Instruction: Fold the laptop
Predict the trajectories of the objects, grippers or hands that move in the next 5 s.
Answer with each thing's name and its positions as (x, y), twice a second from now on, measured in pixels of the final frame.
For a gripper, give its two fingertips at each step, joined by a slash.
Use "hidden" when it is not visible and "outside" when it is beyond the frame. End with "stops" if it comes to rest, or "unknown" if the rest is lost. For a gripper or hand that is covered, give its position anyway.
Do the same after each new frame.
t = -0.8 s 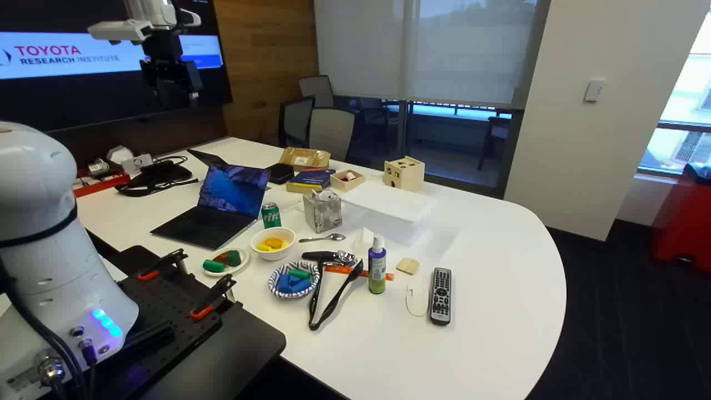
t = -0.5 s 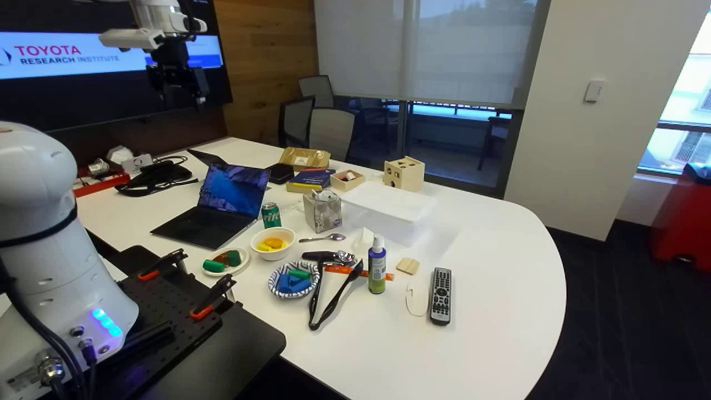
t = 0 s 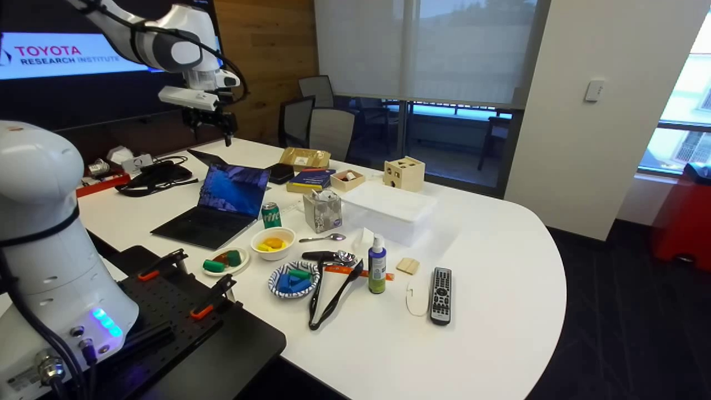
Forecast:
gripper: (229, 145)/(201, 140) (238, 161)/(212, 160) (252, 161)/(230, 164) (254, 163)/(234, 165) (259, 165)/(240, 166) (261, 171)/(242, 171) (255, 173)/(235, 169) (247, 177)/(226, 170) (237, 181)/(216, 171) (226, 188)/(207, 175) (214, 198)/(198, 181)

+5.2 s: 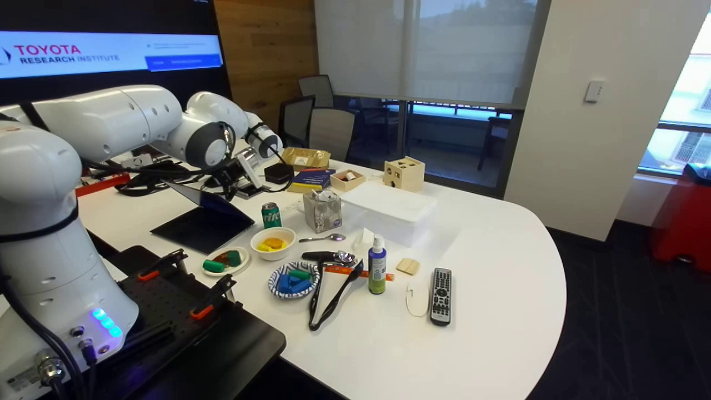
gripper: (209, 200)/(195, 182) (205, 210)/(191, 189) (212, 217)/(194, 201) (216, 223)/(195, 210) (223, 225)/(201, 215) (233, 230)/(211, 223) (235, 231)/(212, 226) (239, 228)/(216, 223) (250, 201)/(228, 197) (266, 169)/(244, 166) (279, 140)/(257, 139)

